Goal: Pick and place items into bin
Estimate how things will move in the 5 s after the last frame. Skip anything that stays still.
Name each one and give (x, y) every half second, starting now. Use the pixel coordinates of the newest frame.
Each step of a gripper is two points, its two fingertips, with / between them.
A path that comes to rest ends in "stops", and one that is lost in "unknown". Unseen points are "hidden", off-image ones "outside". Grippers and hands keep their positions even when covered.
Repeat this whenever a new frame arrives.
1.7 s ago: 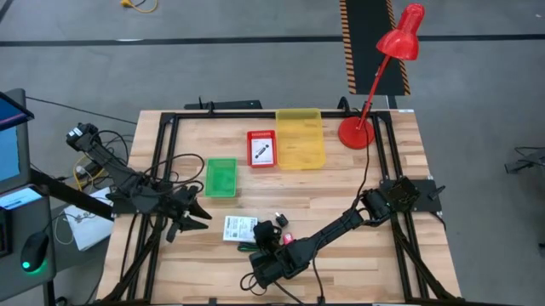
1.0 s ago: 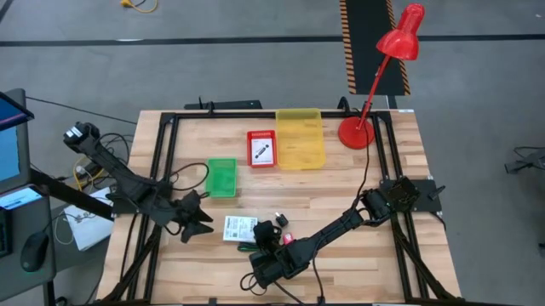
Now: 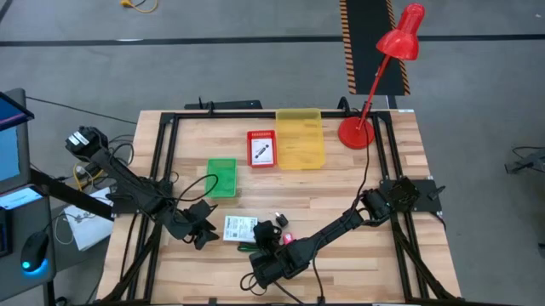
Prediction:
white card package: (240, 229) (240, 229) (240, 229) (241, 229) (239, 226) (238, 232) (238, 227) (238, 204) (236, 152) (243, 135) (248, 143)
robot's left gripper: (217, 229)/(220, 238) (222, 229)/(225, 237) (229, 230)/(232, 238) (230, 231)/(232, 239) (231, 236)/(231, 237) (231, 237)/(231, 238) (231, 248)/(231, 249) (235, 223)/(235, 225) (228, 159)/(228, 160) (234, 144)/(235, 145) (229, 149)/(230, 150)
robot's right gripper: (256, 242)/(254, 236) (256, 242)/(254, 237) (256, 242)/(254, 237) (255, 242)/(254, 237) (255, 242)/(253, 237) (254, 244)/(252, 239) (253, 251)/(251, 245) (266, 246)/(264, 242) (284, 219)/(282, 215) (284, 202)/(282, 197) (288, 204)/(286, 198)

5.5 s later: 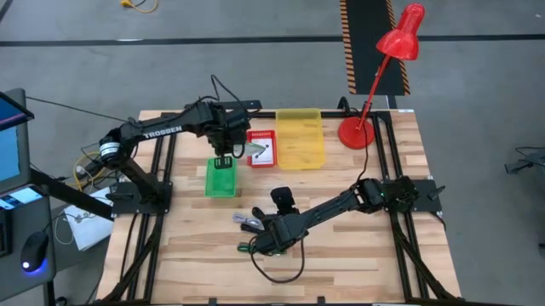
white card package: (250, 147) (253, 147) (254, 146) (255, 146) (256, 148) (258, 151) (259, 154) (259, 155) (259, 154) stops
robot's left gripper: (228, 148)/(228, 149) (234, 146)/(234, 148) (234, 146)/(234, 147) (234, 150)/(234, 151) (237, 149)/(237, 151) (237, 151)/(237, 152) (240, 152)/(240, 154) (239, 152)/(239, 157) (238, 141)/(239, 149) (219, 114)/(223, 123) (178, 122)/(180, 132)
robot's right gripper: (288, 205)/(286, 200) (288, 205)/(286, 200) (288, 205)/(287, 200) (289, 210)/(289, 204) (290, 214)/(290, 208) (291, 216)/(291, 209) (291, 216)/(291, 209) (291, 216)/(291, 209) (291, 216)/(291, 210) (292, 218)/(292, 212) (300, 235)/(301, 228)

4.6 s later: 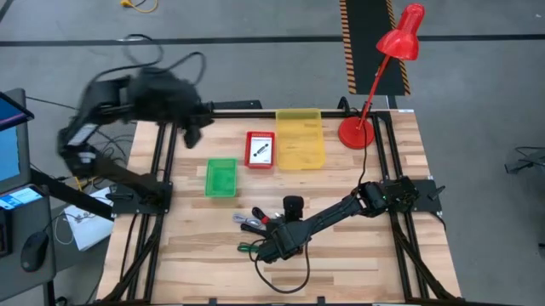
robot's left gripper: (210, 113)/(213, 122) (174, 124)/(176, 134) (168, 132)/(169, 142) (171, 136)/(173, 146) (171, 137)/(172, 147) (171, 137)/(172, 147) (170, 139)/(172, 149) stops
robot's right gripper: (293, 220)/(294, 214) (300, 237)/(301, 231) (288, 245)/(292, 239) (280, 243)/(288, 235) (282, 242)/(291, 233) (282, 242)/(292, 233) (283, 246)/(293, 238) (285, 247)/(295, 239) (284, 244)/(293, 236) (282, 239)/(290, 232) (294, 236)/(300, 231)

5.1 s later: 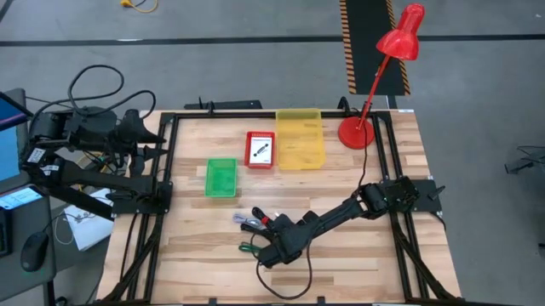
pink charger plug: hidden hidden (221, 171) (219, 169) (215, 180) (216, 186) stops
robot's right gripper: (293, 234)/(299, 229) (238, 208)/(244, 201) (217, 173)/(222, 166) (213, 172)/(217, 165) (213, 179)/(218, 168) (256, 199)/(261, 188) (267, 210)/(273, 198) (273, 220)/(279, 209) (275, 223)/(282, 213) (289, 224)/(294, 213) (306, 205)/(310, 191)

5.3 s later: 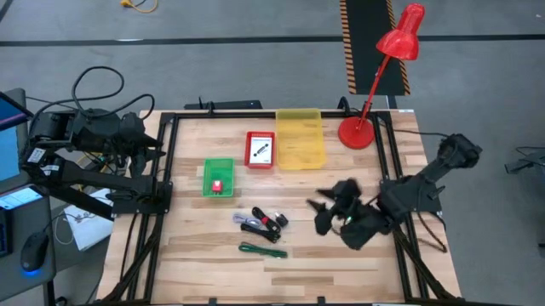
robot's right gripper: (305, 199)/(314, 190) (274, 229)/(275, 218) (275, 221)/(280, 212) (281, 216)/(289, 208) (279, 222)/(286, 213) (280, 222)/(288, 213) (277, 225)/(284, 215) (279, 224)/(286, 214) (281, 223)/(285, 216) (281, 222)/(284, 214) (281, 219)/(283, 210)

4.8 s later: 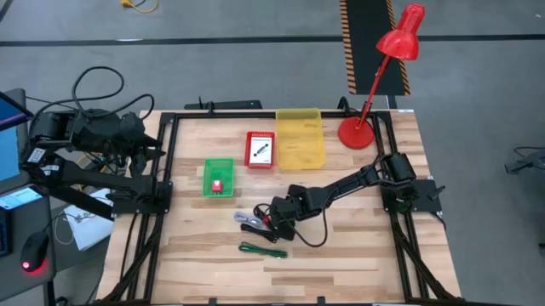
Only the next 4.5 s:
black charger plug: hidden hidden hidden hidden (225, 170) (224, 182) (224, 189) stops
robot's right gripper: (281, 219)/(283, 210) (279, 219)/(279, 210) (278, 212)/(279, 205) (241, 184)/(244, 176) (220, 173)/(223, 166) (217, 177)/(220, 169) (222, 184)/(224, 176) (256, 210)/(260, 202) (265, 221)/(271, 211) (265, 223)/(271, 213)

